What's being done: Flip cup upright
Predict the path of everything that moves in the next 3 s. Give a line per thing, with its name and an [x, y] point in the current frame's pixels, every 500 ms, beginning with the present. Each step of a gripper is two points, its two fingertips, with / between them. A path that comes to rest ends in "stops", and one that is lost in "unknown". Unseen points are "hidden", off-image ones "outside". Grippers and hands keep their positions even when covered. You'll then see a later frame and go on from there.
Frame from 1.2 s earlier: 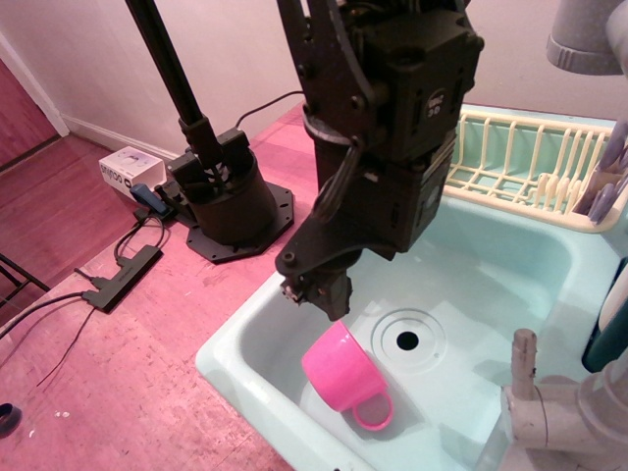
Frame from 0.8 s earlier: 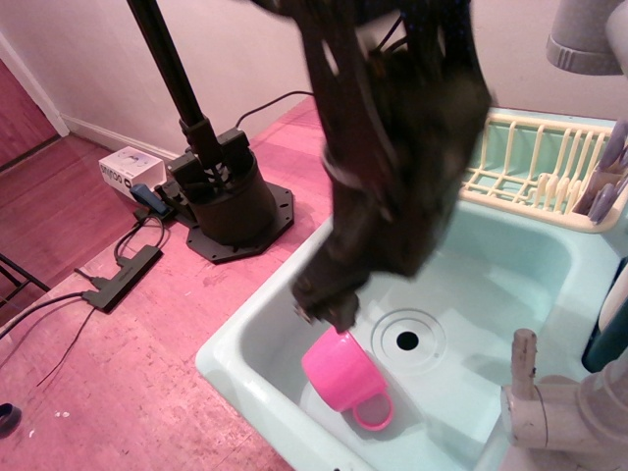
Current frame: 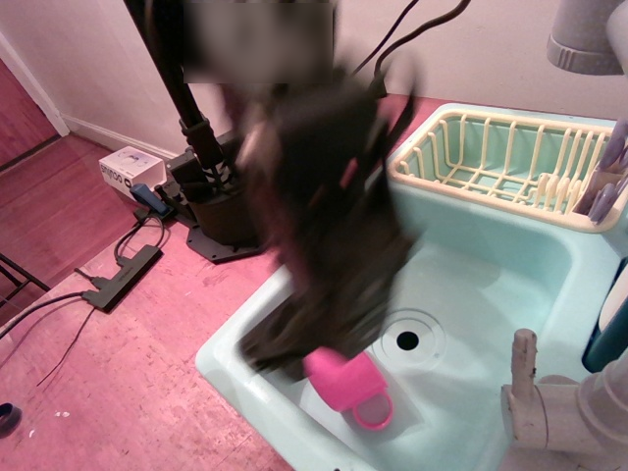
pink plastic cup: [345, 373] [336, 374] [328, 377] [352, 389] [377, 400] stops
black robot gripper: [298, 379]/[351, 316] [268, 373]/[322, 313] [274, 375]/[311, 331] [287, 332]/[310, 305] [284, 291]/[315, 259] [272, 298]/[320, 246] [265, 301]/[323, 239]

